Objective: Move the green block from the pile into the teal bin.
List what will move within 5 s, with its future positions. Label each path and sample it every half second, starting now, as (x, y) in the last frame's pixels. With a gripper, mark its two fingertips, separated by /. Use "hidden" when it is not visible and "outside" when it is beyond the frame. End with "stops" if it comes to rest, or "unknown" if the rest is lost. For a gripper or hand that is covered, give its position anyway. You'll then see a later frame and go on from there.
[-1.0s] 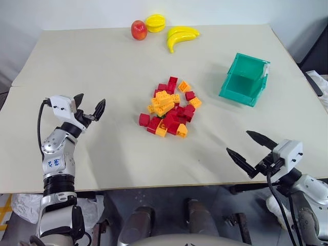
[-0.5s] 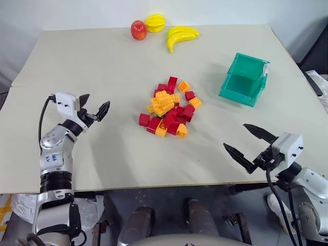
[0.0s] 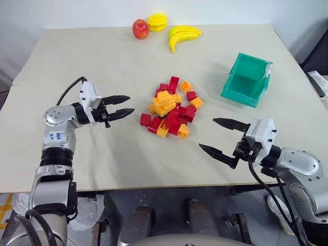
green block: (165, 110) (165, 109) (165, 109) (165, 109) (167, 109) (165, 109) (165, 108) (162, 103) (167, 91) (212, 118) (218, 129)
stepped orange block stack: (163, 98) (164, 98) (202, 128) (229, 134) (234, 131) (232, 131) (233, 132) (232, 132) (234, 131) (234, 130) (233, 129)
long orange block: (166, 108) (166, 107) (181, 124) (186, 130) (188, 131) (184, 131) (186, 131) (187, 134) (189, 134) (188, 134) (186, 134)
red block: (171, 121) (171, 121) (179, 141) (182, 147) (184, 147) (181, 147) (182, 147) (181, 147) (183, 147) (183, 147) (180, 147)
small orange block: (183, 131) (183, 131) (194, 131) (200, 131) (202, 131) (199, 131) (200, 131) (203, 132) (204, 132) (203, 132) (201, 131)
small yellow-orange block: (153, 109) (154, 109) (155, 108) (155, 108) (156, 107) (153, 107) (155, 107) (149, 105) (148, 105) (148, 105) hidden
left gripper: (130, 97)/(135, 109) (149, 98)/(151, 103) (171, 118)/(173, 120) (145, 105)/(148, 111) (119, 101)/(131, 119) (153, 91)/(165, 111) (164, 97)/(169, 114) (164, 96)/(170, 110) (166, 83)/(176, 99) (210, 105)/(213, 126) (191, 95)/(192, 119)
right gripper: (212, 119)/(198, 144) (213, 122)/(199, 145) (215, 121)/(200, 144) (219, 119)/(204, 141) (222, 114)/(208, 137) (221, 115)/(206, 137) (224, 119)/(207, 140) (224, 118)/(206, 138) (235, 116)/(215, 136) (261, 121)/(238, 138) (273, 129)/(248, 146)

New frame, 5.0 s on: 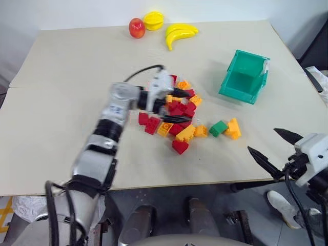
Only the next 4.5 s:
green block: (218, 129) (219, 129) (220, 121) (218, 116) (217, 112) (219, 112) (221, 113) (224, 105) (228, 91) (234, 80)
stepped orange block stack: (233, 129) (234, 129) (236, 130) (236, 135) (237, 139) stops
left gripper: (191, 95)/(192, 119) (144, 104)/(146, 127) (145, 112)/(148, 138) (145, 111)/(149, 137) (146, 110)/(150, 136) (147, 108)/(152, 134) (148, 106)/(153, 132) (155, 99)/(163, 123) (164, 88)/(174, 110) (160, 81)/(173, 101)
right gripper: (273, 129)/(248, 146) (254, 118)/(236, 142) (225, 117)/(217, 137) (224, 115)/(217, 135) (224, 112)/(217, 133) (221, 109)/(214, 125) (218, 105)/(210, 116) (225, 95)/(215, 105) (235, 79)/(224, 89) (241, 77)/(228, 98)

